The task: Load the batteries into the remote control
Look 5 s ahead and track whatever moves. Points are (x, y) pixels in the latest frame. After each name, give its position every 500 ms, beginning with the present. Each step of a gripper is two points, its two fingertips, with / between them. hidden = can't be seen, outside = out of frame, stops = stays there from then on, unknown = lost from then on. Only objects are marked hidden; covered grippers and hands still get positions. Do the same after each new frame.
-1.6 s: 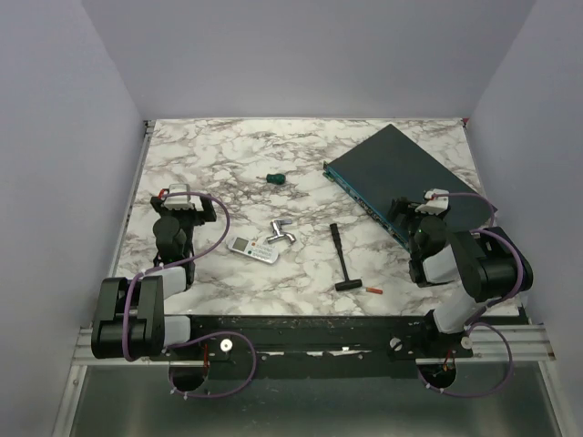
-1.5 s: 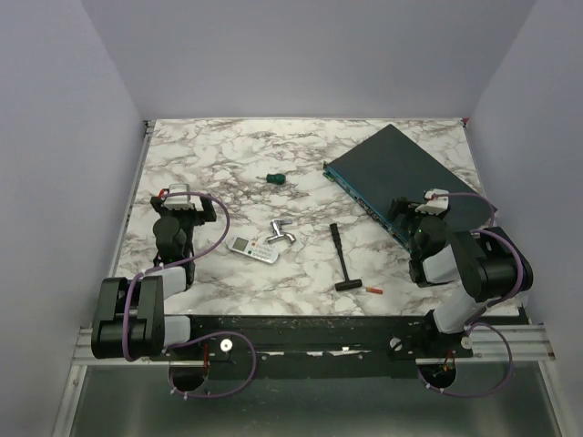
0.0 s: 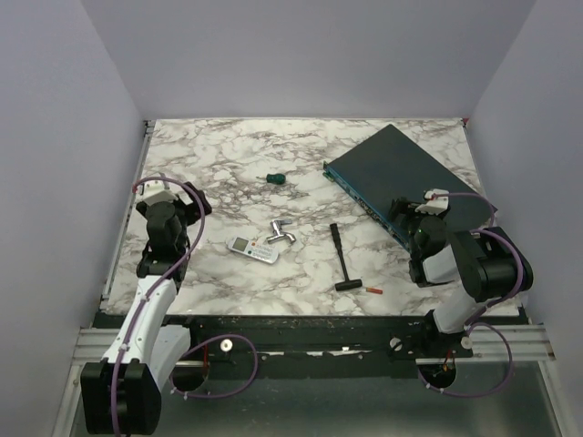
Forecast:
white remote control: (253, 249) (253, 249) (253, 249) (253, 249) (253, 249) (253, 249) (253, 249) (254, 251) (265, 251) (282, 246) (295, 243)
robot's left gripper: (171, 203)/(200, 190) (165, 215)/(189, 195) (164, 225)/(192, 207) (176, 236)/(206, 224) (179, 237)/(209, 226) (179, 237)/(208, 225) (178, 236)/(208, 226) (178, 236)/(208, 226) (188, 232)/(215, 223) (229, 234)/(245, 225) (258, 240)/(270, 231)
robot's right gripper: (395, 199)/(424, 203) (399, 179)/(428, 184) (306, 210)/(330, 198) (275, 261)/(292, 243) (268, 270)/(283, 250) (267, 267)/(282, 245) (262, 267)/(273, 247) (261, 264)/(268, 251) (271, 264)/(281, 252) (291, 260)/(303, 252) (303, 266)/(314, 257)

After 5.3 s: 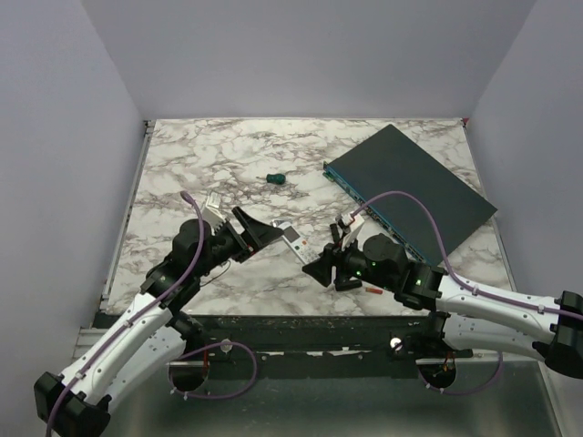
white remote control: (298, 244) (296, 249) (295, 248) (293, 248) (293, 249) (297, 255) (296, 254) (296, 254) (297, 249) (301, 237) (304, 225)
robot's left gripper: (268, 240)/(281, 230) (277, 238)/(290, 228) (285, 235)/(291, 231) (289, 233)/(293, 230) (288, 233)/(290, 232) (287, 234)/(288, 235) (290, 235)/(291, 237) (290, 235)/(290, 237) (288, 233)/(289, 242) (273, 222)/(286, 213) (264, 222)/(284, 207)
robot's right gripper: (304, 266)/(315, 257) (302, 272)/(312, 261) (300, 271)/(310, 261) (300, 268)/(310, 257) (300, 263)/(318, 246) (305, 279)/(313, 262) (308, 277)/(309, 266) (307, 274)/(308, 269) (312, 263)/(314, 259) (328, 219)/(334, 215) (313, 234)/(320, 229)

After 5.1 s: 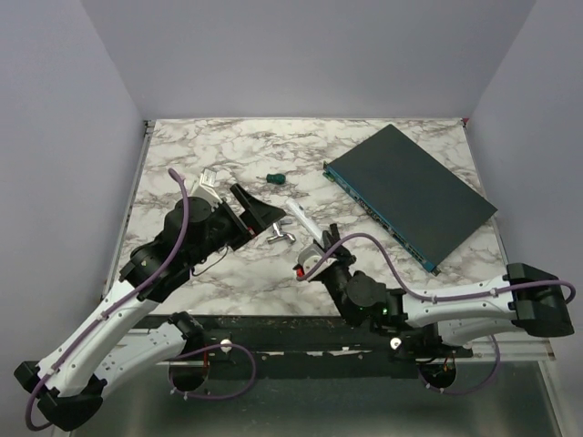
white remote control: (305, 222) (298, 231) (291, 240) (288, 244) (287, 245) (285, 248) (275, 244) (284, 246) (289, 242) stops
robot's left gripper: (262, 226)/(283, 210) (263, 233)/(283, 218) (268, 233)/(285, 220) (278, 232)/(284, 228) (279, 234)/(283, 231) (276, 238)/(280, 235) (264, 232)/(267, 232) (279, 235)/(282, 236) (278, 235)/(280, 236) (282, 235)/(285, 236) (285, 237)/(287, 238)
robot's right gripper: (315, 235)/(322, 230) (308, 246)/(313, 242) (300, 251)/(303, 248) (298, 252)/(301, 248) (297, 256)/(301, 252) (281, 269)/(301, 252) (319, 248)/(343, 224) (309, 292)/(326, 262) (293, 258)/(311, 232) (285, 268)/(300, 239) (291, 263)/(302, 242)

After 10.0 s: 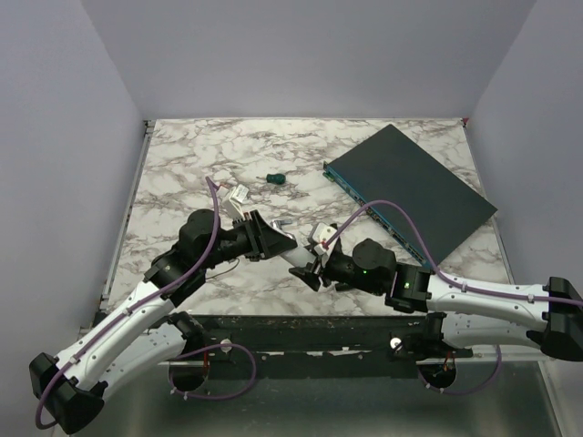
robot's left gripper: (290, 242)/(295, 241) (288, 239)/(294, 239) (288, 239)/(294, 239) (290, 238)/(293, 238) (287, 240)/(291, 240) (286, 240)/(288, 239) (277, 235)/(278, 234) stops
robot's right gripper: (290, 266)/(299, 249) (291, 265)/(300, 248) (290, 266)/(299, 249) (289, 266)/(298, 249) (296, 264)/(310, 238) (318, 248)/(332, 238) (323, 250)/(334, 247) (318, 253)/(326, 252) stops

